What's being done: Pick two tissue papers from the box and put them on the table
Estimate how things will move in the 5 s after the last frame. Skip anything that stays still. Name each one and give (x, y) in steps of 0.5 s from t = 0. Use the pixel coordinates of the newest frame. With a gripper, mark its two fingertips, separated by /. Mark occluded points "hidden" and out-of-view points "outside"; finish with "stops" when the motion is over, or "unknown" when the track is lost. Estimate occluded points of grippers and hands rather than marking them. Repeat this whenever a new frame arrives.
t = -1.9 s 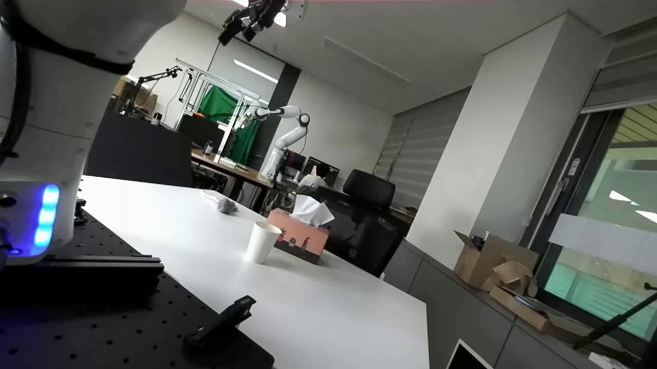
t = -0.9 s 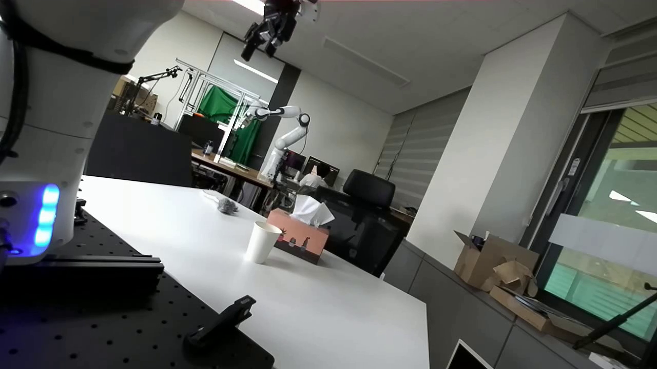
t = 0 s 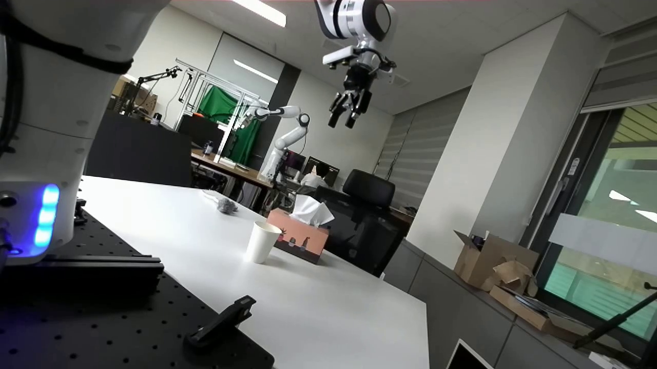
gripper: (348, 126)/(332, 125) (350, 126)/(333, 126) (354, 134)/(338, 133) (353, 173)/(342, 170) (343, 185)/(340, 181) (330, 195)/(329, 191) (329, 195)/(328, 192) (321, 201)/(320, 198) (306, 213)/(305, 211) (308, 207)/(308, 206) (319, 191)/(319, 191)

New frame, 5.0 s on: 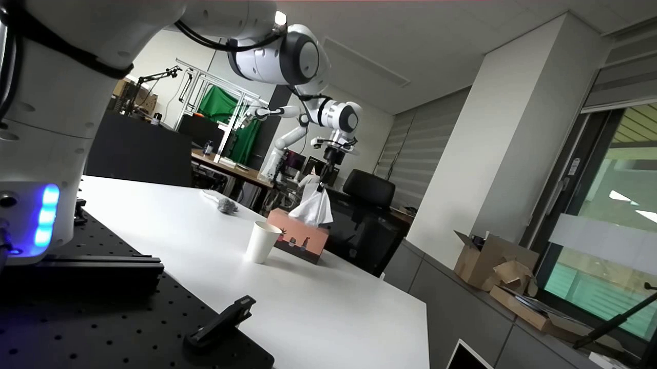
white tissue: (313, 205) (341, 202) (363, 218) (365, 278) (357, 298) (354, 311) stops
gripper: (319, 191)/(319, 191) (349, 175)/(349, 175) (377, 192)/(377, 192) (374, 250)/(374, 250) (356, 260)/(355, 262) (347, 227)/(344, 228) (331, 205)/(331, 199) (308, 198)/(309, 192) (298, 193)/(296, 189) (298, 190)/(292, 187) (306, 198)/(301, 193)

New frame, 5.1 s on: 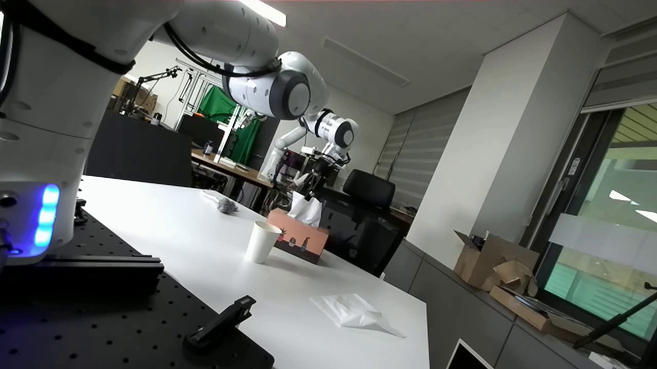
white tissue: (306, 209) (306, 209) (307, 208) (313, 204) (323, 202) (359, 208) (374, 243) (349, 275) (345, 283) (342, 290) (339, 298)
gripper: (307, 199)/(301, 194) (311, 208)/(307, 203) (315, 203)/(313, 201) (331, 188)/(331, 188) (345, 180)/(344, 180) (382, 179)/(382, 179) (393, 216)/(393, 216) (371, 239)/(371, 239) (360, 251)/(360, 251) (367, 250)/(365, 249) (364, 238)/(363, 233)

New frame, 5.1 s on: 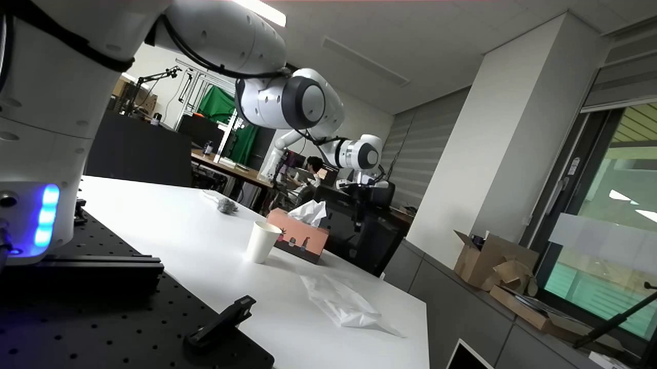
white tissue: (309, 213) (309, 213) (309, 213) (309, 213) (308, 214) (307, 215) (309, 213) (315, 207) (324, 217) (334, 232) (344, 246)
gripper: (358, 231)/(357, 225) (333, 207)/(331, 203) (322, 202)/(319, 200) (320, 207)/(316, 204) (317, 214)/(316, 211) (316, 213)/(316, 213) (319, 209)/(319, 209) (333, 196)/(333, 196) (369, 187)/(369, 187) (384, 203)/(384, 203) (372, 225)/(372, 225)

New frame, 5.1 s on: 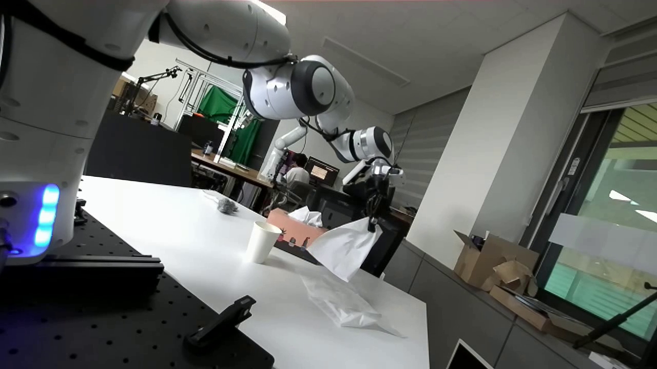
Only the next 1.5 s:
white tissue: (345, 248) (333, 280) (329, 294) (329, 297)
gripper: (371, 229)/(371, 230) (358, 264)/(358, 264) (354, 269)/(352, 270) (360, 245)/(358, 244)

